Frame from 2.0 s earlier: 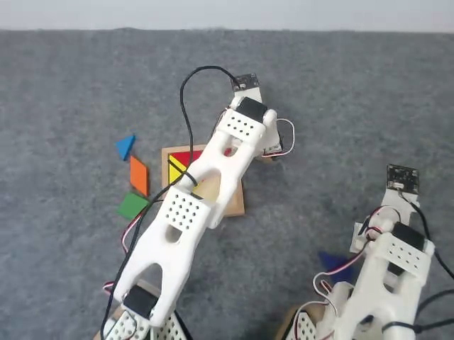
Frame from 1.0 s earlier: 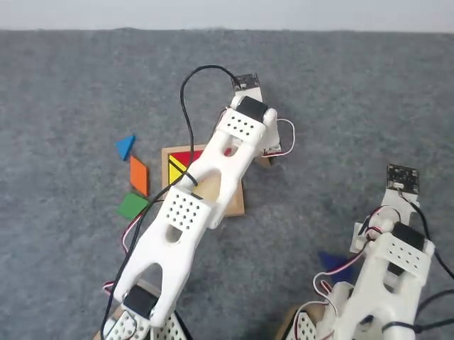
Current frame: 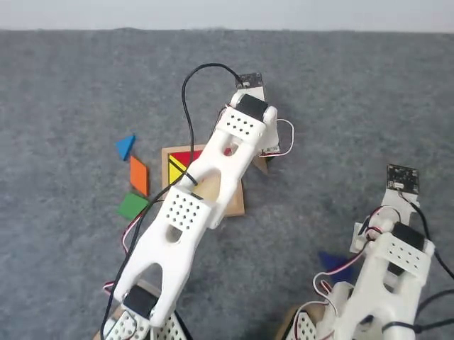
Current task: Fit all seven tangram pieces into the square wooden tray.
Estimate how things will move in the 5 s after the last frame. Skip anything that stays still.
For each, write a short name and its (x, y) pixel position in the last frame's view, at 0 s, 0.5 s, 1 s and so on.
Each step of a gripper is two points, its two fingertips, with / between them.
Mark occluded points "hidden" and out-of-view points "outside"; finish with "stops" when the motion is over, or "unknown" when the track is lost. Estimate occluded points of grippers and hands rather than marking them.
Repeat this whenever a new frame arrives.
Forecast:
small brown triangle: (260, 161) (260, 161) (261, 161) (261, 163) (261, 173) (263, 179) (266, 182) (265, 183) hidden hidden hidden
left gripper: (250, 154)/(270, 157) (251, 155)/(270, 158) (252, 157)/(269, 160) (253, 159)/(269, 162) (254, 165)/(267, 170) (257, 172)/(270, 177) (261, 177)/(275, 182) (250, 178)/(263, 184) (224, 180)/(236, 188) (185, 203)/(188, 215) (180, 206)/(182, 219)

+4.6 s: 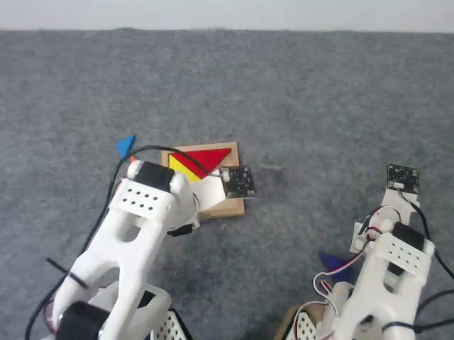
small brown triangle: hidden hidden (195, 211) (197, 204) (197, 197) (196, 196) (195, 196) (193, 197) (186, 202) (179, 207) (177, 208)
left gripper: (177, 208)/(179, 220) (181, 205)/(182, 219) (185, 203)/(186, 218) (188, 196)/(189, 211) (188, 189)/(191, 214) (186, 181)/(196, 208) (183, 169)/(203, 189) (180, 162)/(207, 175) (175, 170)/(197, 182) (170, 179)/(188, 190) (153, 188)/(170, 196)

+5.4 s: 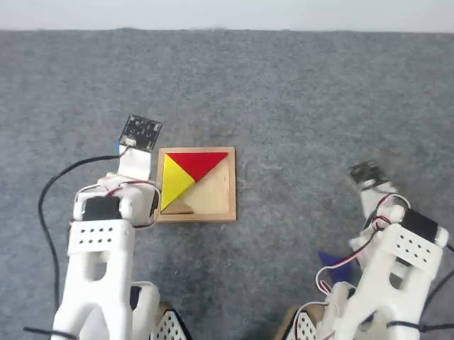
purple triangle: (338, 266) (338, 266) (337, 262) (336, 258) hidden hidden (340, 252) hidden hidden hidden hidden
left gripper: (136, 195)/(153, 201) (132, 210)/(148, 217) (133, 213)/(148, 221) stops
right gripper: (377, 231)/(365, 237) (355, 242)/(349, 256) (343, 242)/(341, 262) (341, 241)/(339, 266) (339, 244)/(339, 267) (337, 247)/(338, 269) (342, 244)/(339, 266) (346, 240)/(339, 259) (348, 237)/(338, 255) (351, 235)/(338, 252) (345, 225)/(331, 242)

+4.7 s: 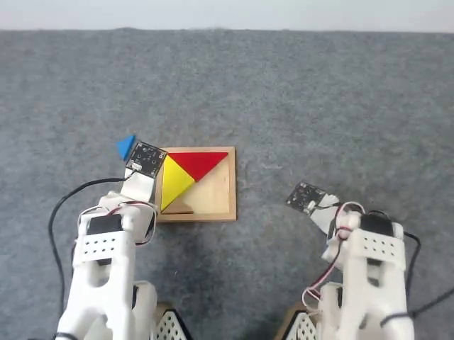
right gripper: (352, 234)/(338, 251) (340, 219)/(326, 235) (328, 203)/(314, 218) (323, 196)/(308, 211) (317, 195)/(304, 211) (311, 195)/(302, 212) (308, 195)/(302, 212) (307, 195)/(302, 212) (310, 193)/(299, 208) (310, 191)/(296, 205) (304, 189)/(294, 205)

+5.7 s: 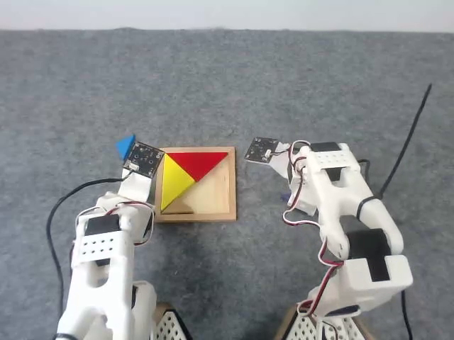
purple triangle: (302, 198) (310, 200) (310, 195) (255, 199) (218, 205) (211, 202) stops
left gripper: (131, 213)/(147, 221) (131, 213)/(147, 221) (131, 213)/(147, 221) (131, 213)/(147, 221) (131, 213)/(146, 221) (128, 214)/(144, 221) (128, 214)/(144, 221) (127, 214)/(142, 220) (114, 213)/(131, 215) (94, 208)/(110, 205) (88, 194)/(102, 191)
right gripper: (303, 188)/(297, 207) (311, 186)/(298, 200) (314, 179)/(296, 192) (262, 185)/(243, 194) (228, 195)/(209, 197) (222, 193)/(199, 195) (221, 177)/(204, 188) (222, 191)/(219, 205) (220, 189)/(215, 201) (219, 186)/(209, 197) (218, 187)/(207, 198)

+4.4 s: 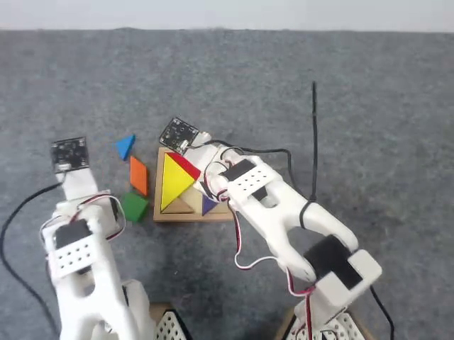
purple triangle: (210, 201) (210, 202) (210, 201) (209, 201) (209, 201) (214, 202) (219, 205) stops
left gripper: (95, 210)/(112, 208) (89, 197)/(104, 194) (87, 190)/(101, 188) (87, 190)/(101, 187) (87, 190)/(101, 187) (87, 190)/(101, 187) (87, 190)/(101, 187) (87, 190)/(101, 187) (105, 191)/(130, 190) (116, 185)/(149, 187) (115, 174)/(148, 179)
right gripper: (219, 186)/(209, 197) (218, 187)/(208, 197) (220, 184)/(210, 195) (220, 180)/(211, 191) (210, 181)/(201, 193) (210, 183)/(201, 195) (216, 184)/(207, 196) (237, 174)/(227, 185) (255, 148)/(242, 156) (258, 138)/(245, 145) (259, 142)/(245, 148)

